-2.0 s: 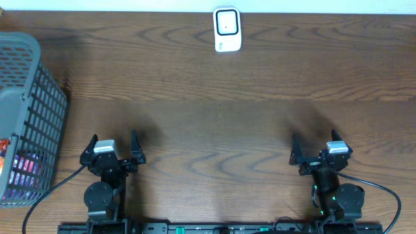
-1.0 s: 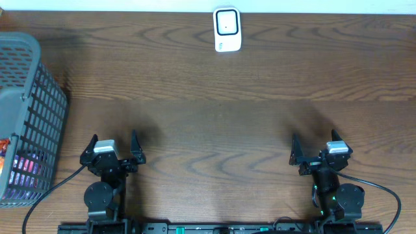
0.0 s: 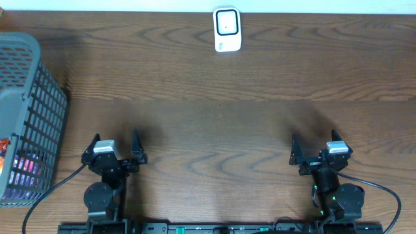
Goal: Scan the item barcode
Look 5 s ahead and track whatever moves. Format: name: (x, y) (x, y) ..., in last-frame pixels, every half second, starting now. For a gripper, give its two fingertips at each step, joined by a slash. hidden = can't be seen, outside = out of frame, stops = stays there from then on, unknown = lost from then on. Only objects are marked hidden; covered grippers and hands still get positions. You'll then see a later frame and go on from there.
purple packet: (23, 173) (23, 173) hidden hidden hidden (23, 173) (23, 173) (23, 173) (23, 173) (12, 141) (9, 80)
robot's left gripper: (102, 133)/(137, 131) (144, 131)/(156, 158) (68, 96)/(83, 116) outside outside outside outside outside/(5, 151) (1, 171)/(6, 165) outside outside

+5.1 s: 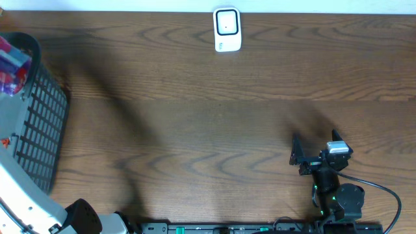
purple packet: (9, 66) (9, 120) (26, 159) stops
robot's left gripper: outside outside (11, 146)/(12, 145) (15, 148)/(16, 147) (4, 148)/(18, 136) (0, 149)/(15, 136) (3, 156)/(11, 147) (4, 156)/(12, 146) (11, 156)/(12, 155) outside (73, 38)/(74, 37)

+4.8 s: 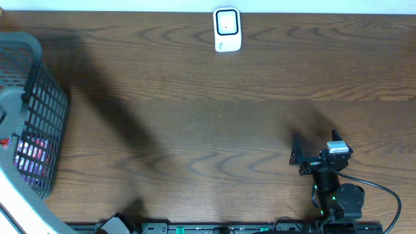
purple packet: (29, 161) (29, 161) (29, 161) hidden hidden (28, 162) (28, 162) (27, 162) (14, 113) (53, 41) (199, 60)
robot's left gripper: outside (175, 62)/(176, 62) (221, 96)/(226, 97) (195, 80)/(220, 86) outside/(32, 44) outside/(0, 108) (19, 155)/(40, 132) (33, 150)/(35, 149) outside (75, 23)/(77, 22) (205, 65)/(207, 65)

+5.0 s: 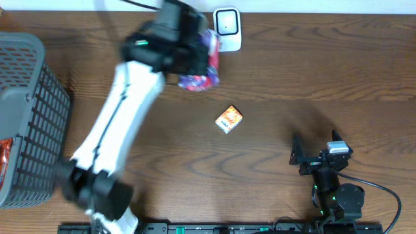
purple packet: (199, 60) (213, 101) stops
red-orange snack bar: (3, 161) (3, 161) (3, 161) (3, 161) (3, 161) (3, 161) (3, 161) (3, 164) (3, 165) (13, 165) (21, 165)
robot's left gripper: (205, 65)/(207, 65) (200, 89)/(224, 97) (107, 26)/(146, 25) outside outside outside/(8, 138) outside/(6, 136) outside/(1, 148) outside outside outside

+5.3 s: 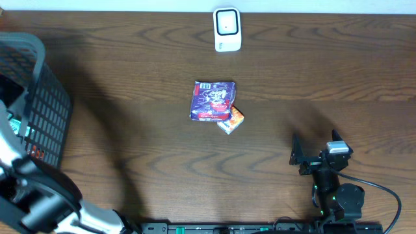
teal packet: (16, 128) (16, 128) (13, 129) (9, 130) hidden (150, 38) (185, 59) (221, 80) (256, 100) stops
robot's left gripper: outside/(10, 95) outside/(22, 109) outside/(10, 128) (1, 126)/(2, 125) outside (161, 36)/(163, 36) (241, 74)/(242, 74) (245, 80)/(263, 94) (186, 26)/(217, 39) outside/(8, 43) outside/(12, 129)

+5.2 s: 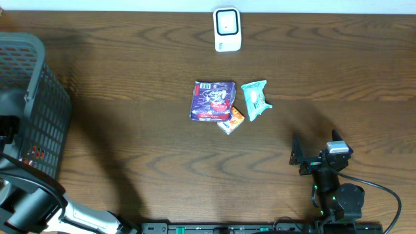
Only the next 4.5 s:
red-orange snack bar: (21, 165) (21, 165) (21, 165) (21, 167) (6, 112) (51, 48) (192, 58) (240, 98) (244, 104) (244, 104)
robot's left gripper: (6, 166)/(18, 134) (12, 172)/(13, 141) (12, 185)/(10, 155) (12, 173)/(12, 172) outside (38, 39)/(39, 37) (198, 60)/(199, 60) (237, 86)/(245, 89) (213, 76)/(232, 80) (138, 125)/(170, 119)

